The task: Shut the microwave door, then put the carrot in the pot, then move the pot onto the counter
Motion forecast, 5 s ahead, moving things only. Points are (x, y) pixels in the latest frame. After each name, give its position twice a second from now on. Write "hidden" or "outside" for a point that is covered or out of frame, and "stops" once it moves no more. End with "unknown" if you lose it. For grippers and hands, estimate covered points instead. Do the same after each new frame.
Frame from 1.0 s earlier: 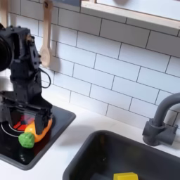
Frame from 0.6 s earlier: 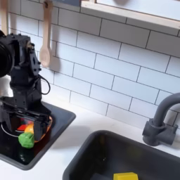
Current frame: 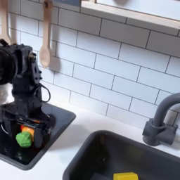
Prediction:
orange toy carrot: (33, 131) (31, 128) (31, 121) (31, 98) (10, 75) (4, 77) (3, 88) (2, 100) (3, 101) stops
gripper: (29, 133) (32, 131) (31, 127) (33, 103) (14, 76) (5, 75) (2, 77) outside outside (11, 72) (14, 84)

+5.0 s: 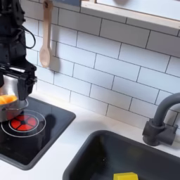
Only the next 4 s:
orange toy carrot: (4, 101) (4, 101) (4, 101) (4, 103) (8, 111) (22, 118) (33, 124) (47, 133) (57, 136)
steel pot: (3, 99) (3, 99) (3, 99) (3, 101) (6, 106) (17, 114) (29, 123) (42, 131) (49, 134)
gripper: (14, 84) (17, 90) (20, 98) (24, 99) (30, 105) (44, 112) (59, 119) (73, 129) (81, 132)

